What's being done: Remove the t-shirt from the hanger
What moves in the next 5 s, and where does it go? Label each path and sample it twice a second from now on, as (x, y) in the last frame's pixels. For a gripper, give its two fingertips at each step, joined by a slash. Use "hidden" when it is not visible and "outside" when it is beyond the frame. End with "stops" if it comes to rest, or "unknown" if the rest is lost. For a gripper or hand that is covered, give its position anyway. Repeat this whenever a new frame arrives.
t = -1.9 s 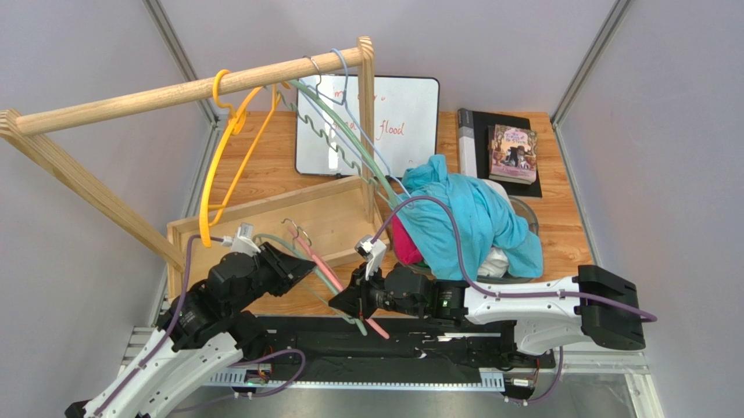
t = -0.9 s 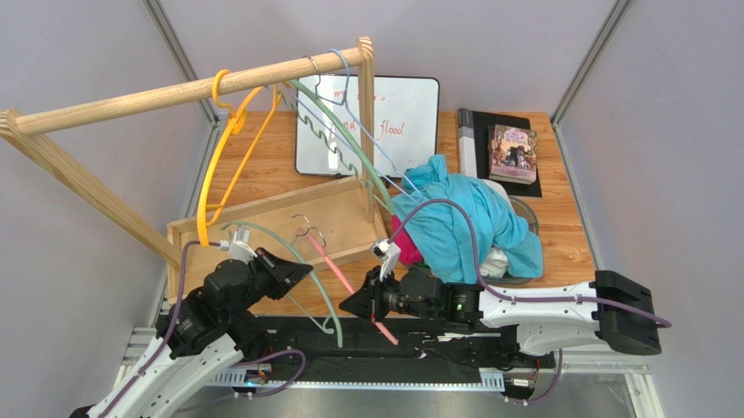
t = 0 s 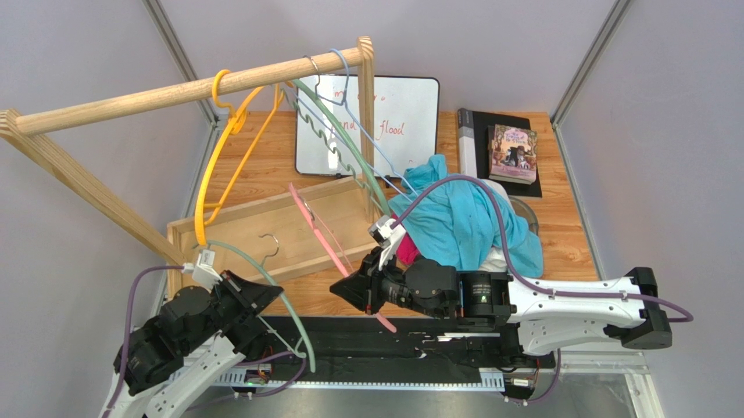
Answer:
pink hanger: (337, 253) (309, 201) (307, 172) (303, 146) (283, 156) (289, 163) (289, 160) (291, 159) (289, 158) (290, 160) (284, 159)
pale green hanger: (264, 296) (242, 296) (254, 301) (283, 297) (285, 294) (299, 285) (306, 269) (311, 257) (307, 253) (305, 262) (327, 246)
yellow hanger: (228, 157) (228, 157) (239, 158) (257, 153) (255, 156) (257, 153) (251, 156) (246, 159) (247, 157) (256, 154) (255, 154)
green notched hanger: (339, 142) (338, 142) (336, 143) (334, 143) (331, 117) (338, 130) (339, 138) (341, 144) (335, 148) (330, 151) (326, 151)
robot's left gripper: (281, 288)/(281, 288) (252, 287)/(252, 287) (274, 292)/(274, 292) (293, 289)/(293, 289) (295, 282)/(295, 282) (308, 272)/(308, 272) (317, 248)/(317, 248) (314, 242)/(314, 242) (312, 244)/(312, 244) (317, 253)/(314, 246) (324, 277)/(325, 265)
robot's right gripper: (334, 286)/(335, 285) (302, 234)/(303, 234) (298, 200)/(299, 200) (294, 167)/(295, 167) (279, 186)/(306, 175) (337, 268)/(364, 240) (328, 314)/(348, 293) (317, 327)/(332, 304) (318, 321)/(321, 316) (334, 317)/(334, 317) (359, 303)/(359, 303)

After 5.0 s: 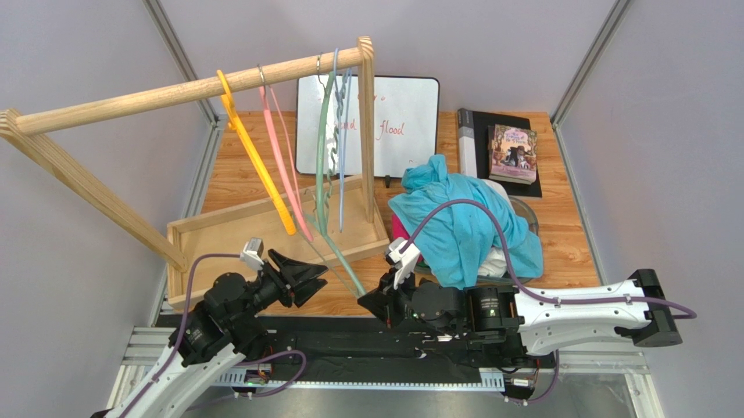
pink hanger: (284, 159) (283, 160) (282, 160) (278, 161) (276, 161) (276, 162) (272, 163) stops
pale green hanger: (329, 244) (372, 229) (394, 216) (399, 200) (390, 211) (379, 230) (372, 243) (367, 244) (364, 244) (385, 223) (386, 171)
yellow hanger: (255, 154) (254, 154) (253, 155) (248, 157) (244, 159) stops
robot's left gripper: (325, 279)/(326, 267) (324, 287)/(327, 276) (325, 285)/(327, 274) (325, 285)/(328, 273) (330, 277)/(330, 266) (368, 258)/(369, 246) (379, 247)/(380, 241) (387, 247)/(387, 247) (383, 253)/(383, 251) (338, 271)/(337, 263) (331, 286)/(335, 277)
robot's right gripper: (362, 298)/(362, 298) (402, 282)/(402, 282) (429, 272)/(429, 272) (443, 243)/(443, 243) (424, 246)/(424, 246) (408, 278)/(408, 278) (396, 293)/(396, 293) (380, 294)/(396, 282) (388, 279)/(388, 279) (421, 263)/(422, 263) (418, 217)/(419, 217)

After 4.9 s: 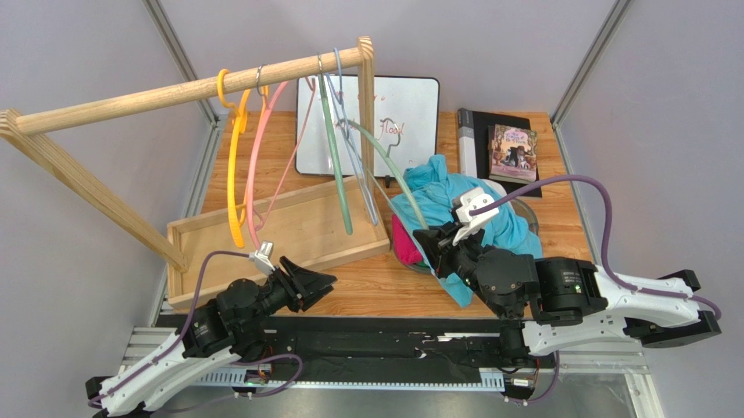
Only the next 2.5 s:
pale green hanger: (388, 180) (379, 144) (371, 130) (373, 132) (377, 135) (380, 137)
robot's left gripper: (331, 285)/(335, 277) (332, 288)/(336, 280) (336, 294)/(340, 286) (339, 295)/(343, 287) (344, 293)/(348, 288) (347, 294)/(351, 291)
robot's right gripper: (421, 230)/(421, 229) (402, 189)/(402, 189) (385, 162)/(385, 161) (370, 181)/(409, 169) (433, 262)/(458, 248) (406, 297)/(416, 284)

